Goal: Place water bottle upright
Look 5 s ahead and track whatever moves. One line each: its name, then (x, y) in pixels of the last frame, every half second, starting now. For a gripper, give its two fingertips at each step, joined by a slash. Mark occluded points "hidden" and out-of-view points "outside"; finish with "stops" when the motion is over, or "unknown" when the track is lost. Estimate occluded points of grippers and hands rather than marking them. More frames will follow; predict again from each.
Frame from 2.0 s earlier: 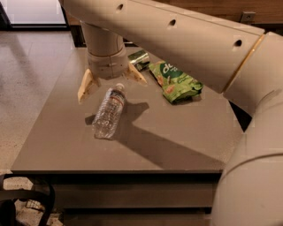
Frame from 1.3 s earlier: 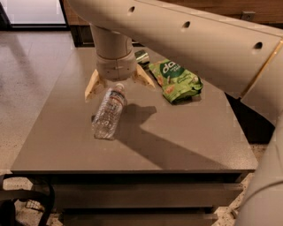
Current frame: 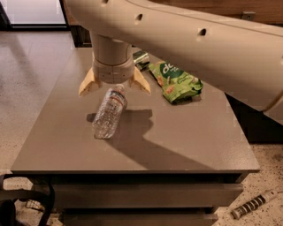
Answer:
clear plastic water bottle: (109, 113) (109, 113) (109, 113) (109, 113) (109, 113) (110, 112) (109, 112) (113, 106) (117, 101) (123, 88) (123, 75)
robot gripper with yellow fingers: (80, 96)/(150, 94) (79, 97)/(148, 96) (78, 98)/(146, 97) (84, 103)/(142, 103) (96, 110)/(129, 112) (98, 110)/(125, 112) (98, 110)/(124, 111) (101, 105)/(128, 105) (105, 100)/(132, 100) (108, 89)/(135, 86) (109, 77)/(135, 68)

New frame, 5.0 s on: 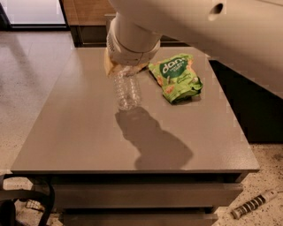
clear plastic water bottle: (123, 75) (120, 70) (118, 66) (117, 64) (116, 66) (112, 65) (102, 60) (99, 51) (113, 61) (119, 76) (113, 81)
robot gripper with yellow fingers: (109, 77)/(135, 68) (106, 74)/(130, 64) (102, 72)/(125, 59) (101, 71)/(122, 57) (101, 73)/(121, 58) (97, 72)/(117, 57) (86, 67)/(107, 49) (84, 57)/(106, 41) (99, 65)/(122, 50) (106, 79)/(129, 64) (98, 83)/(122, 68)

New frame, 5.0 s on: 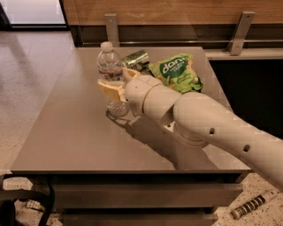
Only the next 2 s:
clear plastic water bottle: (113, 81) (106, 86) (103, 90) stops
robot gripper with yellow fingers: (98, 83)/(122, 68) (91, 90)/(115, 75) (88, 94)/(112, 80) stops

